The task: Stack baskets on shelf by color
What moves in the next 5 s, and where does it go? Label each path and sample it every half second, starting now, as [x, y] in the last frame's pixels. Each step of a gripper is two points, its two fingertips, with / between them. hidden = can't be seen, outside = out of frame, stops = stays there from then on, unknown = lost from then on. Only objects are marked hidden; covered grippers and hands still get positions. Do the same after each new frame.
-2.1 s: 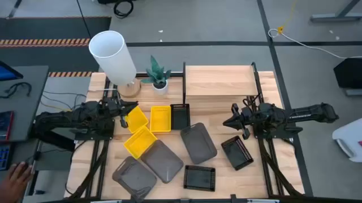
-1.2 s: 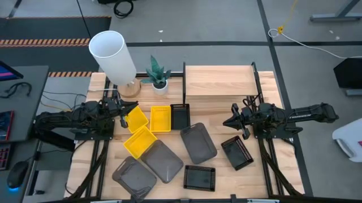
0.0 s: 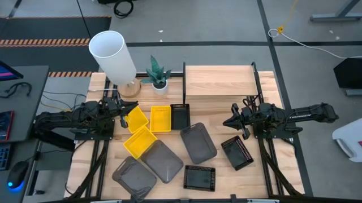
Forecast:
robot's right gripper: [223, 124]/[223, 123] [223, 124]/[223, 123] [223, 124]/[223, 123] [223, 124]/[223, 123] [223, 124]/[223, 123] [223, 124]/[223, 123] [223, 124]/[223, 123] [223, 124]/[223, 123] [226, 111]/[226, 111] [216, 118]/[216, 117] [213, 114]/[212, 113]

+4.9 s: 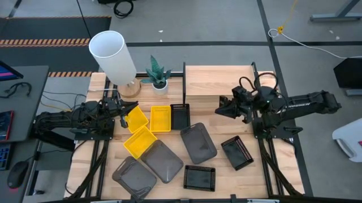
black plastic basket: [200, 178] [200, 178] [200, 178] [200, 178] [200, 178] [200, 178] [200, 178] [200, 178] [201, 178] [205, 171] [215, 151]
robot's left gripper: [138, 102]/[138, 104] [138, 102]/[138, 104] [138, 103]/[138, 104] [137, 102]/[137, 102] [135, 98]/[135, 98] [134, 95]/[133, 95] stops
robot's right gripper: [216, 111]/[215, 111] [197, 128]/[196, 128] [189, 130]/[189, 129] [212, 141]/[211, 140] [223, 154]/[222, 152] [224, 175]/[220, 169] [219, 184]/[213, 180] [218, 184]/[212, 181] [214, 183]/[211, 181] [218, 181]/[218, 181] [228, 164]/[228, 164]

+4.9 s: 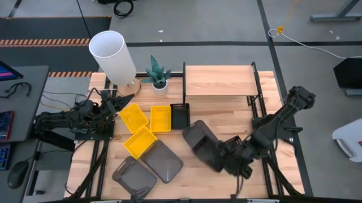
black plastic basket: [210, 154] [234, 139] [235, 147] [236, 152] [238, 152] [238, 153] stops
gray plastic tray: [202, 140] [202, 140] [201, 141] [195, 145] stops
robot's right gripper: [223, 167]/[223, 167] [242, 154]/[242, 154] [237, 164]/[237, 164] [244, 168]/[244, 168] [245, 166]/[245, 166] [246, 170]/[244, 166] [243, 172]/[240, 165] [224, 156]/[223, 149] [197, 130]/[197, 124] [190, 118]/[191, 112] [175, 120]/[176, 114]

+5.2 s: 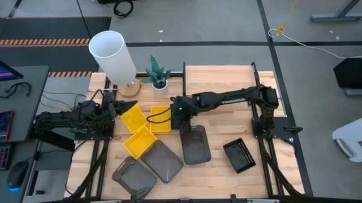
black plastic basket: [239, 155] [239, 155] [239, 155] [239, 155] [239, 155] [239, 155] [239, 155] [239, 155] [239, 155] [237, 153] [235, 149]
black plastic basket: [239, 156] [239, 156] [239, 156] [239, 156] [239, 156] [239, 156] [239, 156] [239, 156] [239, 156] [237, 154] [235, 150]
black plastic basket: [180, 117] [180, 117] [180, 117] [180, 117] [179, 119] [183, 121] [192, 121] [222, 138] [238, 150] [237, 152] [235, 148]
gray plastic tray: [195, 145] [197, 147] [199, 153] stops
robot's right gripper: [178, 122]/[179, 116] [183, 131]/[182, 125] [180, 130]/[179, 124] [180, 132]/[179, 126] [184, 133]/[184, 131] [184, 132]/[184, 132] [199, 133]/[199, 133] [232, 152]/[232, 152] [253, 163]/[253, 163] [249, 164]/[248, 162] [245, 165]/[241, 158]

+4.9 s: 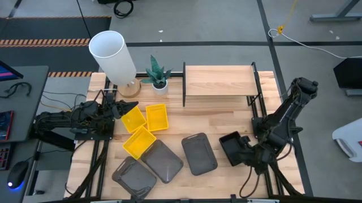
black plastic basket: [235, 149] [235, 149] [235, 149] [234, 149] [234, 144] [238, 124] [241, 104] [245, 95] [246, 88] [247, 81] [248, 80]
black plastic basket: [235, 150] [235, 150] [235, 150] [234, 149] [234, 144] [238, 124] [241, 104] [245, 96] [246, 88] [247, 82] [248, 81]
black plastic basket: [235, 148] [235, 148] [235, 149] [234, 148] [234, 143] [238, 123] [241, 103] [245, 94] [246, 87] [247, 80] [248, 80]
robot's right gripper: [244, 164]/[241, 158] [242, 165]/[237, 156] [242, 166]/[237, 158] [238, 163]/[236, 160] [240, 157]/[240, 157] [241, 136]/[241, 135] [241, 119]/[241, 119] [244, 110]/[244, 110] [244, 103]/[244, 102] [244, 95]/[244, 95] [242, 95]/[242, 94]

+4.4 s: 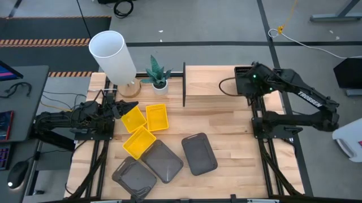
robot's left gripper: [138, 102]/[138, 103] [138, 102]/[138, 103] [138, 102]/[138, 103] [138, 102]/[138, 103] [138, 102]/[138, 103] [138, 102]/[138, 103] [136, 99]/[136, 99] [139, 106]/[139, 107] [133, 127]/[135, 129] [124, 139]/[126, 141] [125, 139]/[128, 142]
robot's right gripper: [244, 96]/[244, 96] [242, 94]/[242, 94] [245, 93]/[245, 92] [248, 95]/[248, 90] [248, 90]/[249, 83] [242, 86]/[244, 79] [230, 88]/[232, 81] [218, 97]/[220, 91] [215, 102]/[216, 96] [214, 104]/[216, 98] [214, 105]/[215, 99]

